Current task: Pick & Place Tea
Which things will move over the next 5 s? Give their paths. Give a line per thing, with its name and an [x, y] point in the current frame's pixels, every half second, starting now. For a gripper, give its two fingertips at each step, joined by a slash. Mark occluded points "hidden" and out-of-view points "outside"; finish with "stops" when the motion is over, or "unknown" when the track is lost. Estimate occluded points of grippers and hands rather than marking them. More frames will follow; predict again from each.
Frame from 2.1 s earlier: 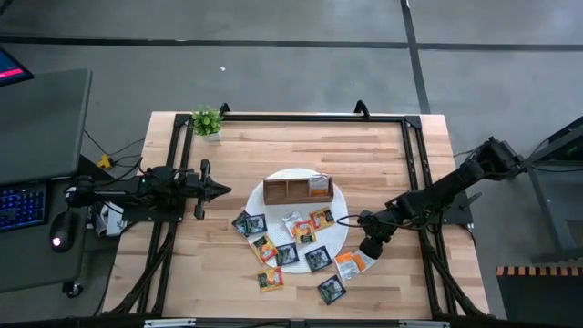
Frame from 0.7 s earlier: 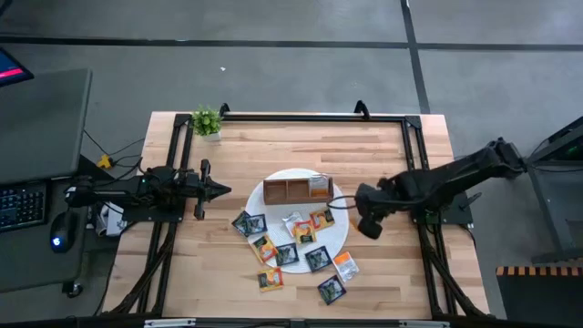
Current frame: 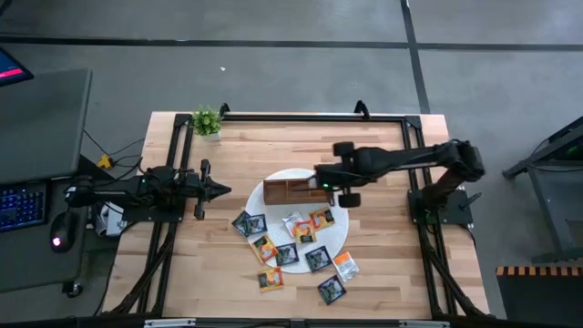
robot's right gripper: [339, 175]/[339, 175] [323, 173]/[323, 173] [320, 179]/[320, 179] [320, 180]/[320, 180] [319, 183]/[319, 183] [318, 184]/[317, 182] [319, 177]/[317, 169] [345, 187]/[347, 178] [363, 223]/[366, 215] [365, 259]/[368, 252] [364, 265]/[369, 260]

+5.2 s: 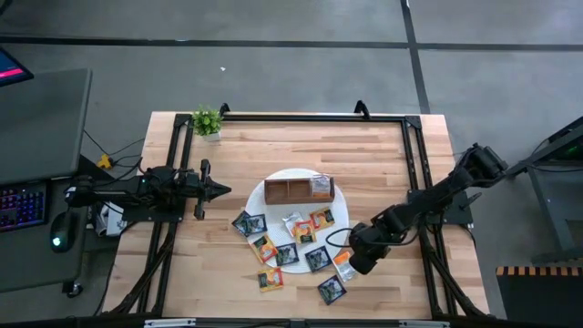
silver and orange tea packet: [346, 266] [346, 266] [346, 266] [346, 266] [346, 267] [346, 268] [346, 268] hidden [322, 219] [320, 210] hidden
robot's right gripper: [366, 268]/[372, 263] [358, 272]/[364, 267] [353, 273]/[359, 268] [354, 274]/[358, 271] [353, 275]/[357, 272] [354, 274]/[356, 272] [355, 270]/[355, 270] [365, 240]/[365, 240] [368, 217]/[368, 217] [340, 196]/[340, 196] [332, 198]/[332, 197]

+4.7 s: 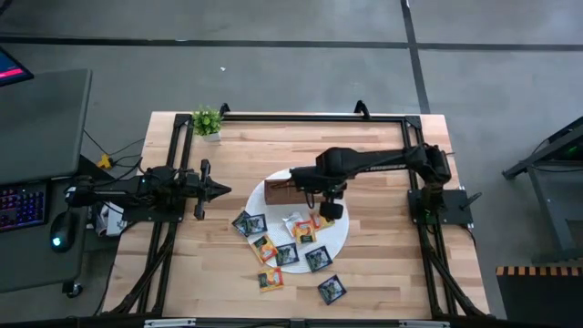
silver and orange tea packet: [320, 205] hidden [320, 219] [320, 219] [329, 222] [327, 196] [323, 188] [323, 186] stops
robot's right gripper: [336, 190]/[336, 190] [326, 207]/[326, 207] [325, 218]/[325, 218] [331, 224]/[331, 224] [342, 228]/[342, 228] [337, 199]/[337, 199] [334, 197]/[335, 197] [334, 192]/[334, 192] [329, 181]/[329, 181] [327, 184]/[327, 184] [326, 189]/[326, 189]

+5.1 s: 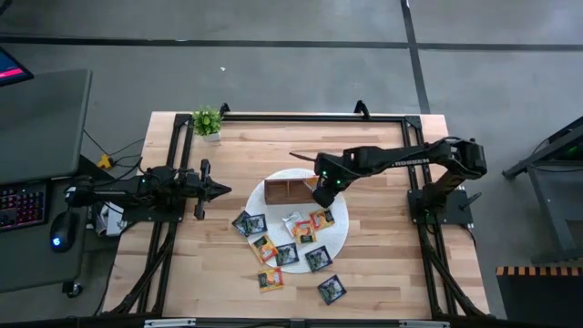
robot's right gripper: [325, 191]/[325, 191] [325, 192]/[325, 192] [325, 191]/[328, 188] [324, 182]/[330, 176] [321, 182]/[325, 175] [322, 184]/[325, 178] [321, 180]/[322, 178] [321, 179]/[321, 179] [322, 171]/[322, 171] [321, 177]/[321, 177] [327, 178]/[327, 178]

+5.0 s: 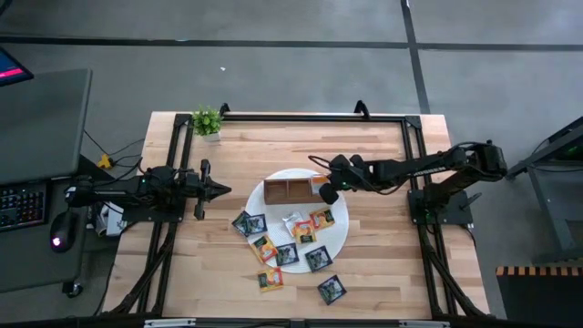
yellow and red tea packet: [304, 231] [304, 231] [304, 231] [304, 231] [304, 231] [304, 231] [304, 231] [306, 233] [308, 237] [312, 242] [312, 242]
robot's right gripper: [327, 178]/[327, 178] [327, 178]/[328, 177] [327, 180]/[332, 175] [306, 218]/[308, 208] [287, 230]/[291, 220] [283, 226]/[285, 216] [282, 229]/[286, 219] [283, 227]/[287, 217] [284, 227]/[288, 219] [286, 226]/[286, 226] [282, 205]/[282, 205]

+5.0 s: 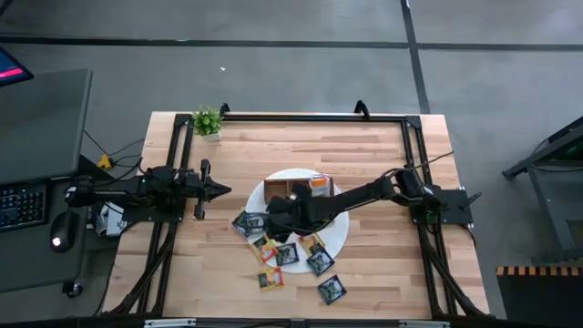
robot's right gripper: [282, 205]/[282, 205] [297, 183]/[297, 183] [313, 184]/[313, 184] [313, 183]/[313, 183] [312, 175]/[312, 175] [313, 177]/[313, 177] [310, 178]/[310, 178] [309, 181]/[309, 181] stops

